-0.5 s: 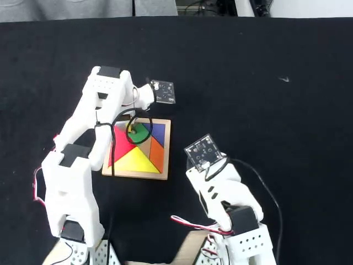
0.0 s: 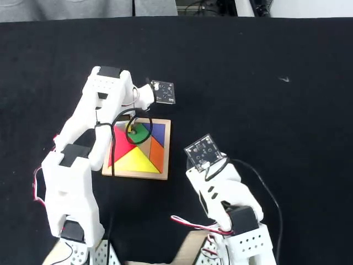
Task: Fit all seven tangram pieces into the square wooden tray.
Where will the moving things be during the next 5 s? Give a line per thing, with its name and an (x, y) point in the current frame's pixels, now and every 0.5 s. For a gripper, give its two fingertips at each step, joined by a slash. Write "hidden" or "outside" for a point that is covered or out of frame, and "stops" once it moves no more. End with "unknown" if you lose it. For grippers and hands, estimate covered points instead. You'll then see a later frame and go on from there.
wooden tray with tangram pieces: (138, 147) (138, 147) (138, 147) (138, 147) (138, 147) (141, 147) (146, 146) stops
left gripper: (127, 131)/(132, 132) (117, 116)/(122, 115) (107, 100)/(113, 97) (103, 118)/(108, 115) (104, 158)/(106, 155) (109, 161)/(109, 158) (117, 167)/(109, 165) (59, 108)/(65, 106) (29, 89)/(43, 94) (57, 132)/(61, 132) (79, 146)/(85, 145)
right gripper: (188, 157)/(192, 154) (188, 157)/(192, 154) (188, 157)/(192, 154) (188, 157)/(192, 154) (188, 157)/(192, 154) (189, 156)/(192, 153) (189, 156)/(192, 153) (212, 134)/(217, 133) (224, 135)/(229, 134) (224, 138)/(229, 137) (214, 145)/(219, 143)

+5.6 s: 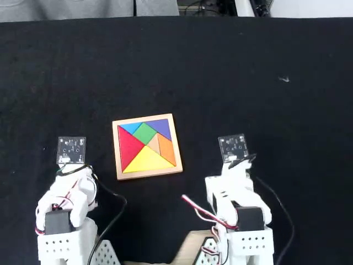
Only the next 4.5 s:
right gripper: (223, 161)/(228, 160) (234, 165)/(239, 164) stops

